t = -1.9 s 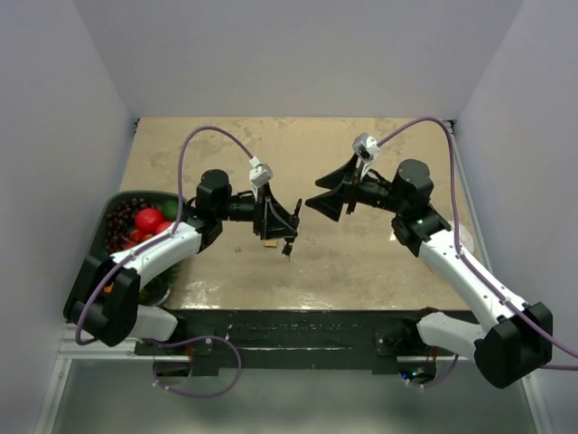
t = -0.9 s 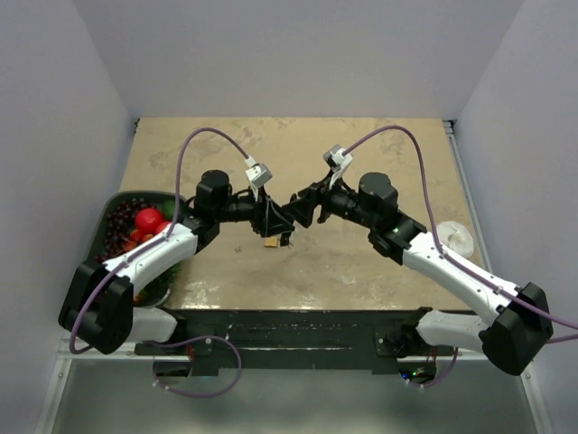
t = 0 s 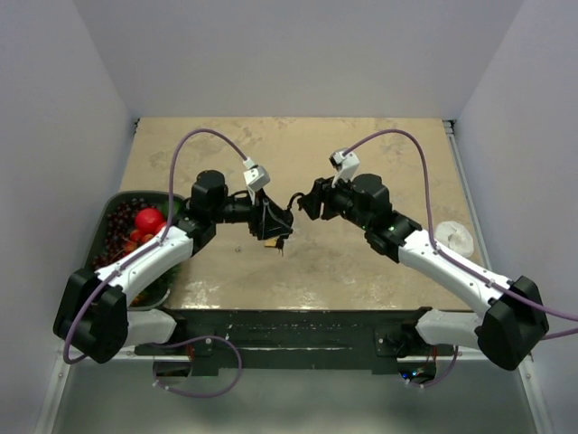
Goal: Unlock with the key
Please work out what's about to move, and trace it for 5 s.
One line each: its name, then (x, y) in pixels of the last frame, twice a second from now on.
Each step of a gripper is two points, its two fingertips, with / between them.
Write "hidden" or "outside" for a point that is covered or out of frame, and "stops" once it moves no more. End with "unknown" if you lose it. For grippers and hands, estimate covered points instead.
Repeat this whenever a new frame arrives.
black padlock with keys: (286, 217) (279, 213) (278, 212) (279, 215) (281, 218) (280, 216) (267, 207) (268, 205) (270, 202) (271, 199) (272, 197)
robot's left gripper: (287, 215)/(292, 228) (276, 211)/(286, 222) (276, 209)/(286, 221) (278, 211)/(288, 223) (280, 214)/(290, 227) (276, 212)/(287, 224) (264, 207)/(279, 212) (264, 207)/(279, 209) (267, 203)/(281, 204) (269, 202)/(283, 202) (270, 200)/(283, 199)
robot's right gripper: (300, 199)/(314, 194) (298, 196)/(318, 190) (281, 198)/(298, 197) (275, 197)/(292, 197) (263, 193)/(279, 193) (264, 193)/(281, 192) (290, 204)/(307, 202) (268, 231)/(282, 226) (268, 220)/(280, 216) (270, 212)/(281, 208) (273, 207)/(280, 205)

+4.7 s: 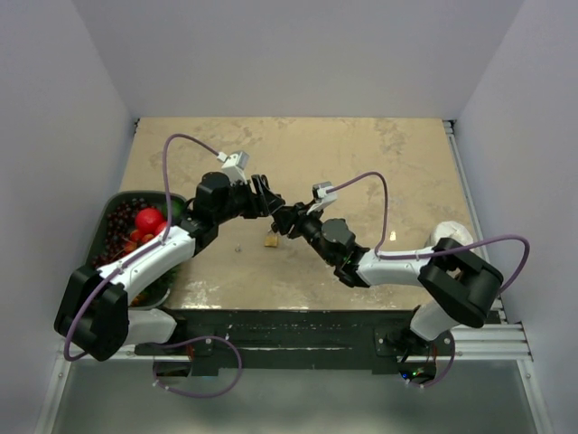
black padlock with keys: (272, 198) (272, 197) (287, 229) (299, 249) (302, 248) (302, 247) (304, 247) (305, 246) (308, 232) (315, 203) (316, 217)
robot's left gripper: (270, 201)/(284, 201) (269, 200)/(283, 199) (264, 193)/(287, 197) (261, 193)/(285, 201) (263, 209)/(286, 217) (262, 210)/(285, 220) (262, 211)/(285, 221) (260, 209)/(284, 219) stops
robot's right gripper: (272, 209)/(281, 206) (273, 207)/(280, 205) (291, 215)/(298, 214) (310, 218)/(310, 218) (292, 229)/(304, 227) (290, 237)/(304, 235) (293, 237)/(310, 234) (296, 247)/(312, 243) (302, 230)/(309, 229) (307, 205)/(313, 205) (309, 216)/(319, 217)

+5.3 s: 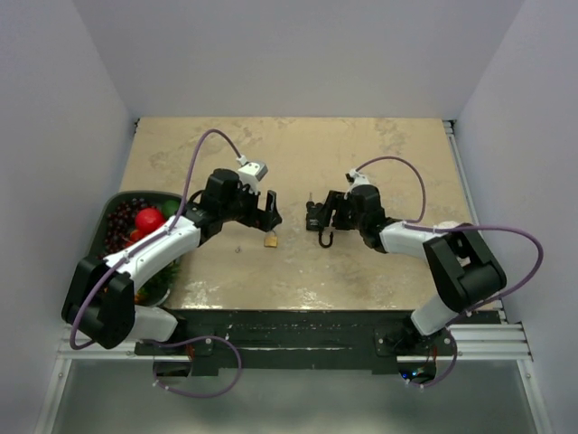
small silver key: (238, 250) (238, 250) hidden (240, 254) (244, 248) (253, 236) (274, 216) (288, 214) hidden hidden (302, 219)
robot's left gripper: (256, 209)/(280, 219) (242, 218)/(268, 227) (234, 239)/(254, 245) (236, 250)/(246, 252) (241, 252)/(241, 252) (250, 238)/(250, 238) (271, 216)/(271, 216) (285, 213)/(285, 213) (295, 212)/(295, 212) (296, 211)/(296, 211) (300, 219)/(300, 219)
robot's right gripper: (316, 216)/(332, 217) (329, 201)/(348, 200) (333, 207)/(352, 206) (332, 207)/(351, 207) (332, 208)/(350, 208) (328, 210)/(345, 210) (299, 219)/(311, 223) (290, 210)/(298, 218) (289, 210)/(297, 220) (291, 207)/(298, 218) (298, 199)/(303, 211)

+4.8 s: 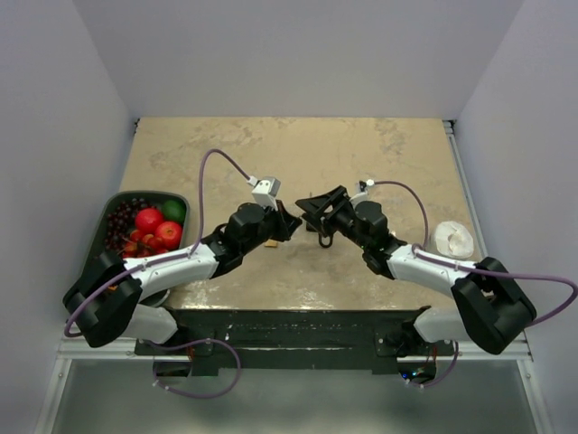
robot's left gripper: (300, 219)/(300, 219) (299, 216)/(299, 216) (299, 216)/(299, 216) (304, 219)/(304, 219) (309, 222)/(309, 222) (309, 223)/(309, 223) (308, 226)/(308, 226) (309, 227)/(309, 227) (306, 228)/(314, 230) (290, 209)/(305, 215) (293, 219)/(303, 225)
robot's right gripper: (297, 202)/(302, 214) (300, 203)/(305, 214) (301, 208)/(306, 219) (299, 211)/(304, 222) (299, 211)/(304, 221) (303, 215)/(307, 222) (306, 218)/(308, 222) (308, 218)/(309, 220) (310, 215)/(311, 217) (311, 215)/(311, 215) (308, 219)/(308, 219)

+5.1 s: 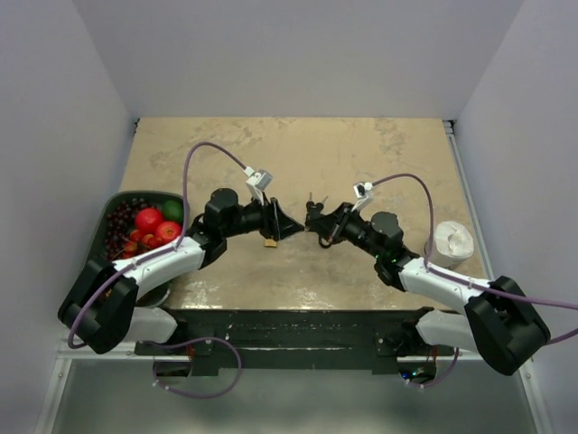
small silver key: (306, 228) (299, 240) (297, 242) (296, 242) (294, 242) (293, 241) (292, 238) stops
robot's left gripper: (294, 220)/(303, 226) (298, 227)/(303, 232) (297, 231)/(299, 233) (297, 231)/(298, 232) (296, 231)/(296, 232) (295, 230)/(296, 232) (293, 227)/(293, 229) (292, 225)/(293, 226) (292, 226)/(293, 227) (292, 228)/(292, 228) (290, 223)/(290, 223)
robot's right gripper: (307, 221)/(307, 221) (296, 235)/(296, 235) (295, 239)/(295, 239) (294, 238)/(294, 238) (293, 237)/(293, 237) stops

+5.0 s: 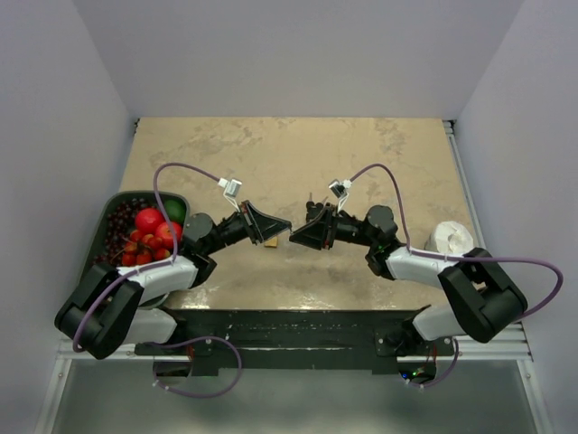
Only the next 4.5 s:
small silver key: (291, 234) (291, 234) (298, 229) (316, 219) (323, 221) (326, 222) (327, 223) stops
robot's left gripper: (290, 223)/(290, 223) (291, 224)/(291, 224) (279, 209)/(293, 220) (269, 214)/(289, 222) (265, 227)/(290, 237) (263, 232)/(286, 237) (266, 232)/(282, 235) (265, 235)/(281, 238) (267, 236)/(278, 239) (275, 229)/(286, 230)
robot's right gripper: (290, 237)/(291, 234) (291, 235)/(291, 235) (300, 228)/(300, 228) (319, 219)/(319, 219) (326, 223)/(326, 223) (326, 225)/(326, 225) stops

